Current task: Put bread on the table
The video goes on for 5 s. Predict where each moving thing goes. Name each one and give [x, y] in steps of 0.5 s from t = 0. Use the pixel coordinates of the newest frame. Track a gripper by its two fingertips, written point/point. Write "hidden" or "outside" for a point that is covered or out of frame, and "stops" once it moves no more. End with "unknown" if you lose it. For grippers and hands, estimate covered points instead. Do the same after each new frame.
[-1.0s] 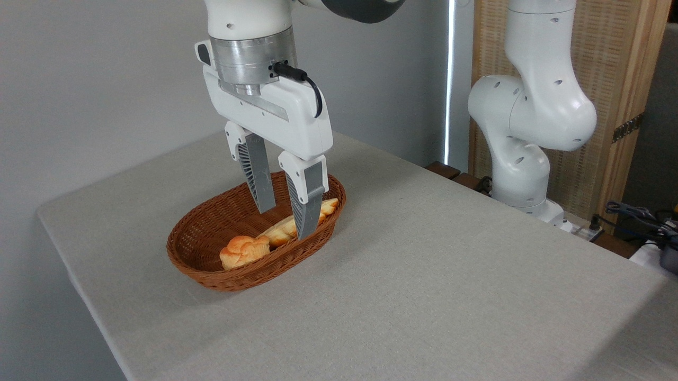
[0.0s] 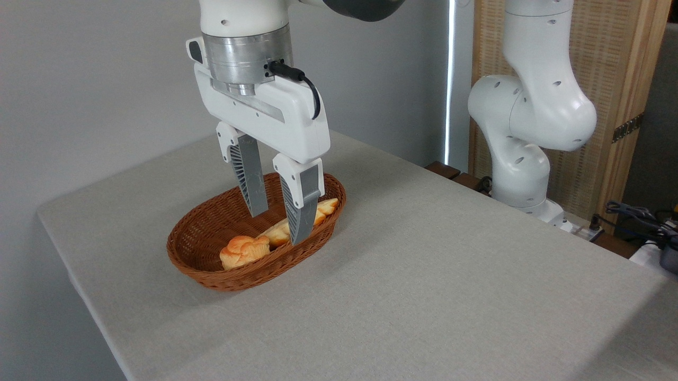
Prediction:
long golden bread loaf: [299, 222] [299, 222] [299, 222] [299, 222] [299, 222] [299, 222] [299, 222] [297, 221] [287, 216] [276, 212] [280, 214]
robot gripper: [297, 244]/[257, 216] [303, 233]/[261, 204] [301, 227]/[259, 199] [291, 227]/[254, 199] [285, 226]/[260, 196] [287, 224]/[285, 193] [297, 230]/[303, 200] [303, 233]/[312, 206] [296, 224]/[302, 201] [288, 215]/[292, 197] [299, 213]/[294, 196]

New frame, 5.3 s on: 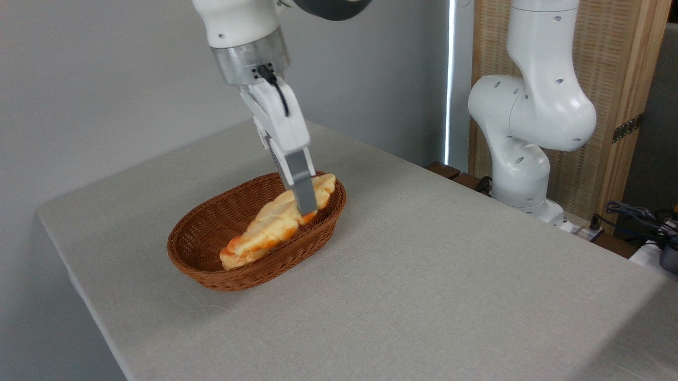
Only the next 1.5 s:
long golden bread loaf: [284, 216] [298, 234] [344, 267] [344, 268]
robot gripper: [308, 214]/[297, 197] [325, 232]/[308, 214] [325, 233]/[302, 208] [296, 210]/[270, 183]

